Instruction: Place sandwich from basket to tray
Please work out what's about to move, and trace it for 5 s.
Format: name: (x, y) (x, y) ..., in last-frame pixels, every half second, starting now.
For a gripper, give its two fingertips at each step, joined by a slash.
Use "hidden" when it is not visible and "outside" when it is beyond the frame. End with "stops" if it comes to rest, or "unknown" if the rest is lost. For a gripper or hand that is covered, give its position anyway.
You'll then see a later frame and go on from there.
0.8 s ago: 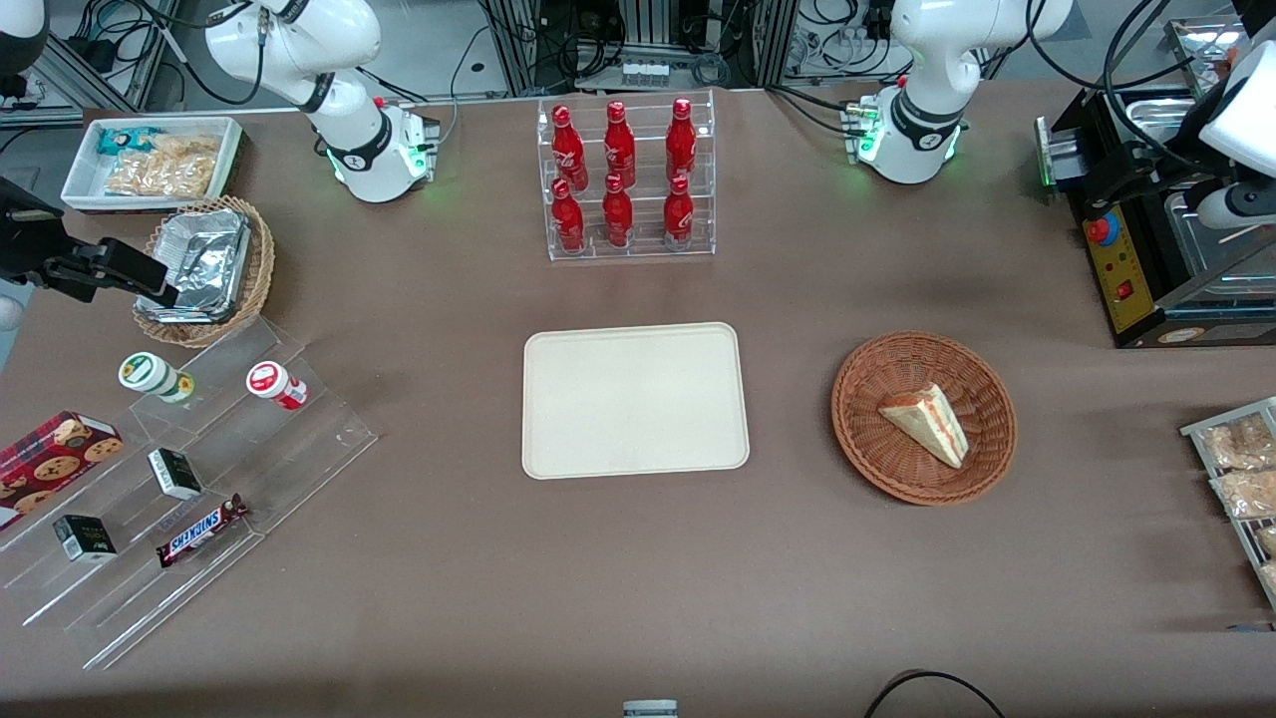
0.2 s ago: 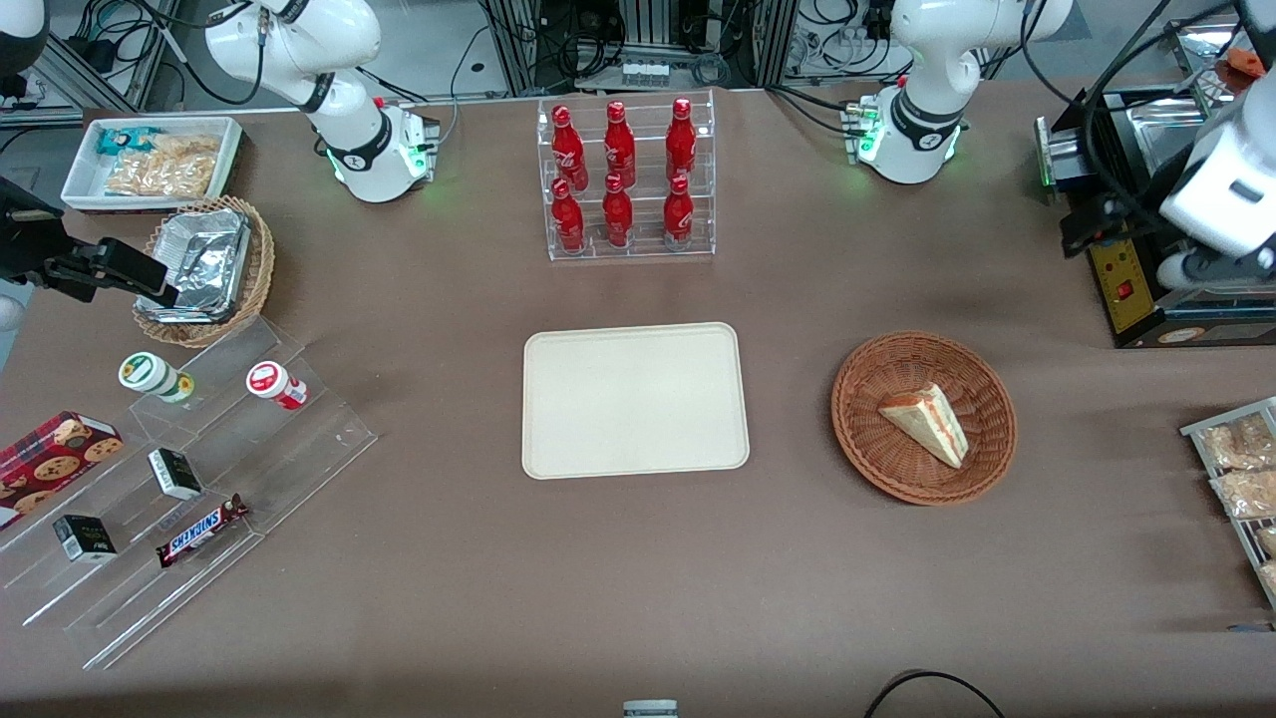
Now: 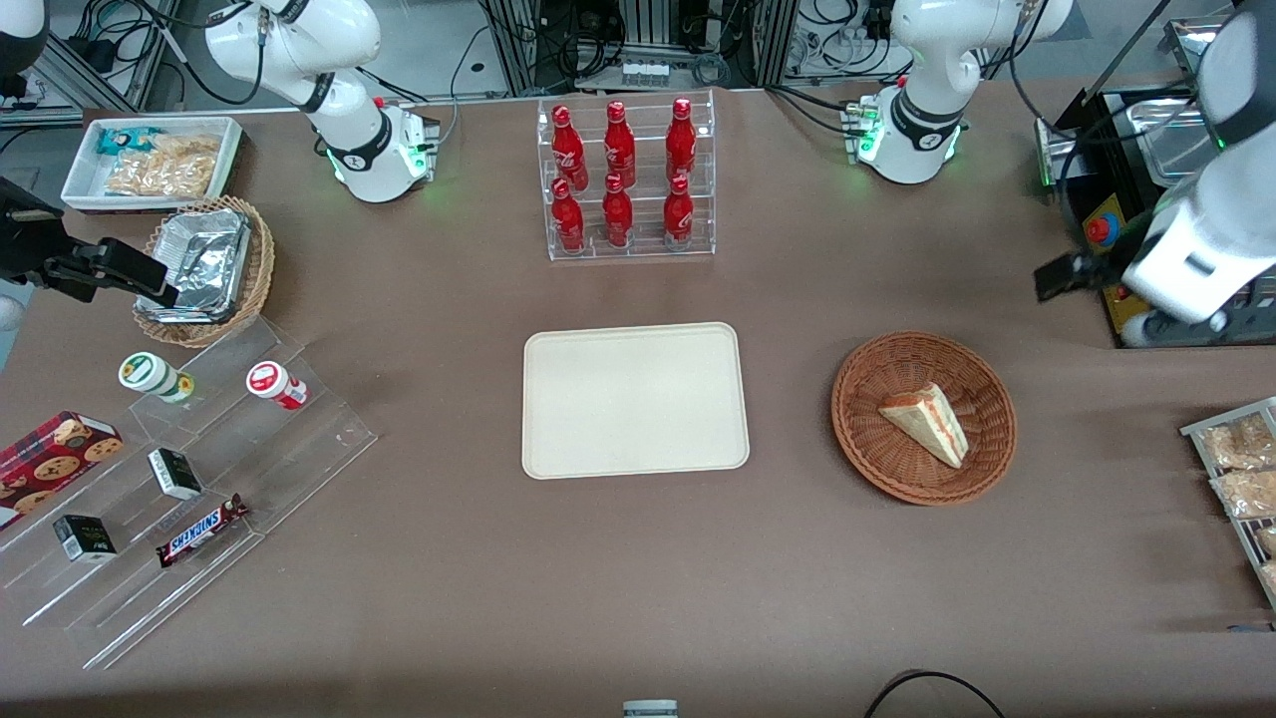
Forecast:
triangular sandwich: (927, 423) (927, 423) (927, 423) (927, 423) (927, 423) (844, 409) (758, 394) (679, 384) (636, 387) stops
gripper: (1042, 296)/(1120, 288) (963, 387)/(1021, 366) (915, 408)/(954, 375) (905, 417)/(941, 384) (912, 423)/(934, 401) (936, 387)/(944, 380) (788, 344)/(799, 340) (659, 356)/(668, 355) (635, 370)/(644, 369) (629, 369)/(648, 368) (612, 364)/(667, 362)

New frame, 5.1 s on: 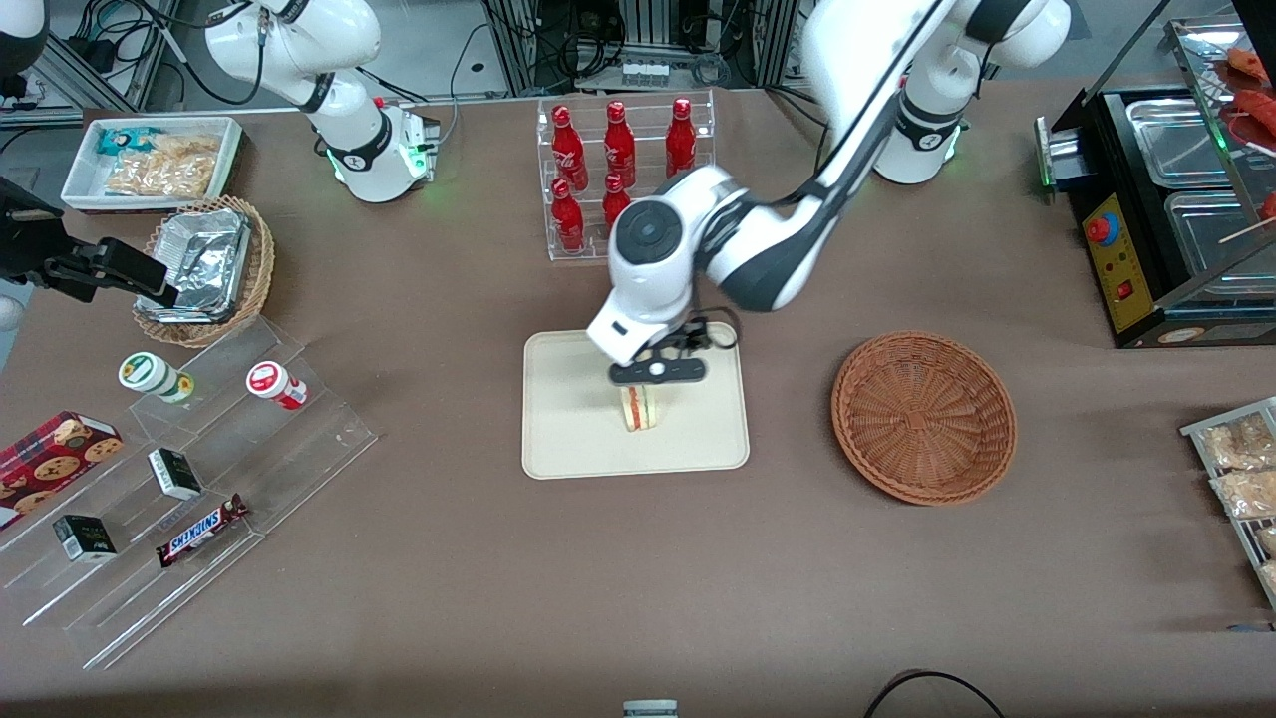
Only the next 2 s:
gripper: (631, 358)/(689, 354) (781, 330)/(848, 307) (928, 290)/(1003, 269) (1049, 225)/(1130, 209) (1079, 236)/(1163, 227)

